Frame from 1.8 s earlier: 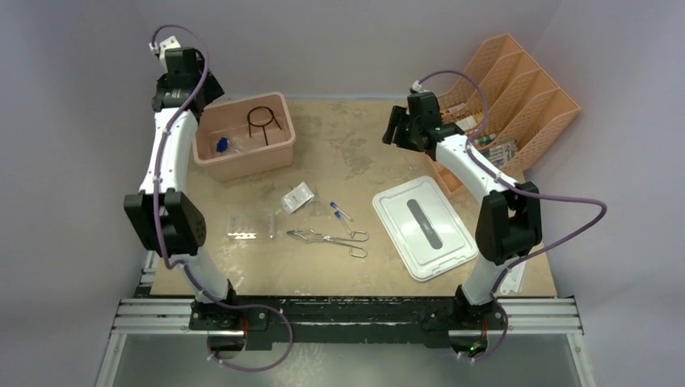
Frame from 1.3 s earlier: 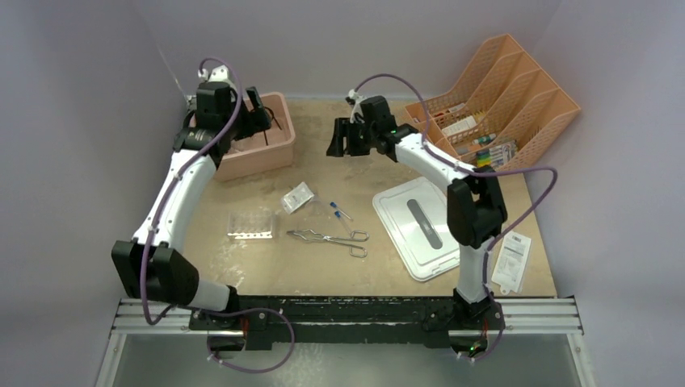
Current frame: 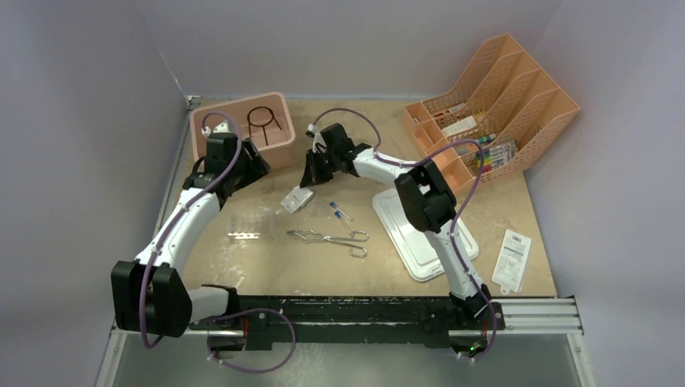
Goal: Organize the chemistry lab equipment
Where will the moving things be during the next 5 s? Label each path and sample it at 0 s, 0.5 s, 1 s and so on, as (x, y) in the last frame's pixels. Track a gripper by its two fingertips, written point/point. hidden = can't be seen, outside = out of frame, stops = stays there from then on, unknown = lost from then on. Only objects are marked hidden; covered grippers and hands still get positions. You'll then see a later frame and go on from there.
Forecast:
small white packet: (296, 199) (305, 185) (314, 170) (308, 159) (284, 146) (259, 133) (231, 141) hidden hidden hidden hidden
robot's left gripper: (252, 176)/(268, 167) (260, 180)/(278, 169) (293, 159)/(306, 154) (316, 159)/(319, 159) (318, 156)/(319, 156) (260, 133)/(261, 133) (225, 131)/(226, 130) (216, 152)/(217, 152) (207, 151)/(215, 148) (235, 125)/(256, 119) (284, 140)/(309, 140)
robot's right gripper: (301, 186)/(301, 186) (304, 166)/(304, 166) (324, 143)/(324, 143) (320, 147)/(320, 147) (321, 139)/(323, 138) (344, 116)/(354, 115) (344, 123)/(355, 123) (344, 128)/(355, 129) (345, 130)/(357, 131) (345, 131)/(357, 132) (352, 141)/(366, 143)

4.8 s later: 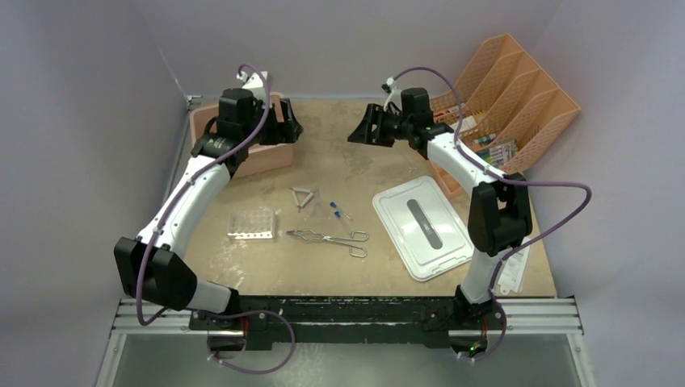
clear plastic bag: (318, 206) (318, 206) (318, 206) (318, 206) (318, 206) (322, 206) (321, 194) (302, 167) (255, 140) (219, 145) (217, 151)
robot's left gripper: (276, 129)/(302, 128) (304, 165)/(324, 166) (307, 196)/(318, 195) (311, 195)/(324, 194) (314, 201)/(324, 200) (319, 200)/(325, 199) (319, 195)/(324, 195) (312, 163)/(318, 162) (249, 123)/(255, 121) (204, 141)/(210, 138) (214, 157)/(219, 155)
robot's right gripper: (349, 139)/(362, 141) (362, 143)/(378, 147) (372, 148)/(389, 152) (373, 150)/(390, 154) (374, 153)/(391, 157) (375, 154)/(392, 157) (376, 154)/(393, 157) (377, 153)/(394, 156) (375, 142)/(392, 145) (371, 138)/(388, 141) (369, 139)/(385, 142)

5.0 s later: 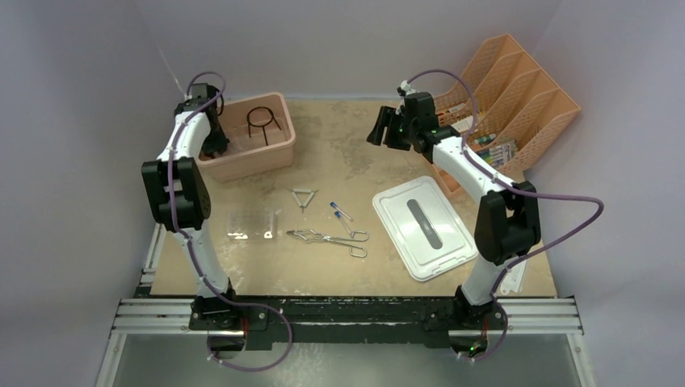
white clay triangle: (303, 197) (303, 197) (303, 197) (303, 197) (303, 197) (303, 197) (305, 185) (308, 172) (311, 158) stops
robot's left gripper: (214, 156)/(219, 154) (211, 152)/(220, 148) (224, 120)/(245, 114) (235, 147)/(250, 140) (238, 166)/(250, 158) (244, 170)/(256, 163) (246, 169)/(255, 164) (235, 160)/(246, 153) (277, 153)/(290, 146) (307, 164)/(311, 162) (307, 161)/(313, 159)
robot's right gripper: (369, 139)/(385, 142) (368, 140)/(385, 143) (353, 148)/(372, 148) (312, 180)/(326, 172) (302, 191)/(313, 183) (298, 193)/(306, 186) (303, 193)/(303, 192) (300, 176)/(300, 176) (315, 150)/(315, 150) stops

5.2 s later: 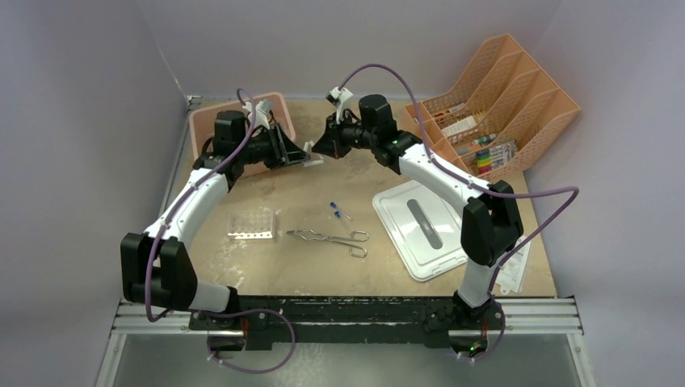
white clay triangle: (311, 156) (311, 156) (298, 148) (261, 132) hidden hidden hidden hidden hidden hidden hidden
robot's left gripper: (305, 158)/(309, 156) (308, 153)/(311, 151) (306, 155)/(307, 154) (262, 130)/(264, 129) (271, 140)/(273, 138) (276, 141)/(278, 140) (274, 146)/(280, 143) (263, 134)/(278, 127) (255, 138)/(279, 131) (265, 139)/(288, 132) (269, 137)/(291, 131)
robot's right gripper: (314, 147)/(314, 147) (314, 146)/(314, 146) (311, 150)/(318, 145) (320, 137)/(333, 131) (323, 138)/(337, 132) (325, 140)/(340, 134) (325, 141)/(340, 135) (333, 148)/(349, 143) (372, 151)/(391, 147) (398, 155)/(411, 152) (398, 159)/(405, 157)

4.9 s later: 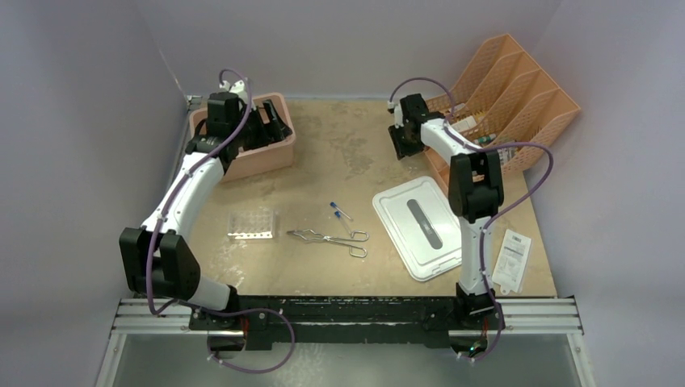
thin glass rod: (402, 154) (402, 154) (397, 144) (375, 125) (351, 125) (345, 119) (336, 120) (317, 121) hidden hidden hidden
robot's left gripper: (269, 137)/(291, 131) (269, 139)/(291, 132) (268, 138)/(291, 130) (296, 121)/(312, 108) (335, 118)/(346, 108) (344, 113)/(348, 110) (350, 116)/(351, 114) (338, 121)/(339, 120) (284, 108)/(286, 109) (253, 129)/(255, 131) (251, 137)/(251, 139)
robot's right gripper: (399, 158)/(407, 155) (401, 158)/(404, 157) (398, 150)/(398, 150) (375, 126)/(375, 126) (348, 130)/(348, 130) (345, 128)/(345, 128) (344, 127)/(344, 127) (343, 128)/(351, 129) (352, 123)/(363, 123) stops

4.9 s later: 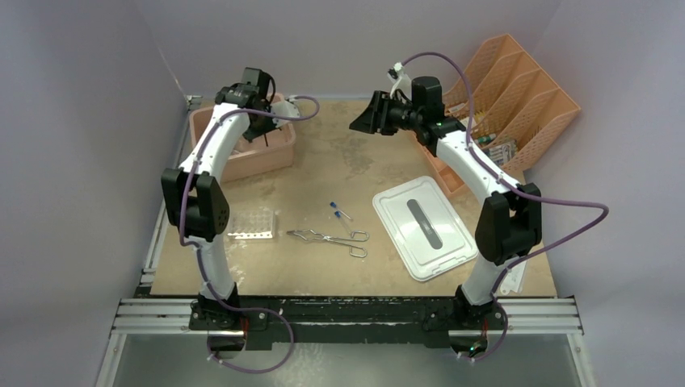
robot's left gripper: (251, 135)/(252, 136) (254, 141)/(255, 143) (257, 152)/(258, 154) (257, 151)/(258, 153) (261, 152)/(262, 155) (260, 146)/(263, 152) (251, 122)/(255, 129) (229, 102)/(255, 113) (245, 144)/(268, 134) (235, 156)/(254, 143) (232, 155)/(252, 142)
robot's right gripper: (351, 125)/(362, 126) (352, 127)/(363, 128) (352, 126)/(363, 126) (350, 128)/(361, 129) (345, 126)/(356, 126) (344, 127)/(355, 128) (346, 136)/(359, 137) (347, 166)/(362, 163) (337, 196)/(351, 188) (320, 230)/(328, 215) (319, 242)/(323, 229)

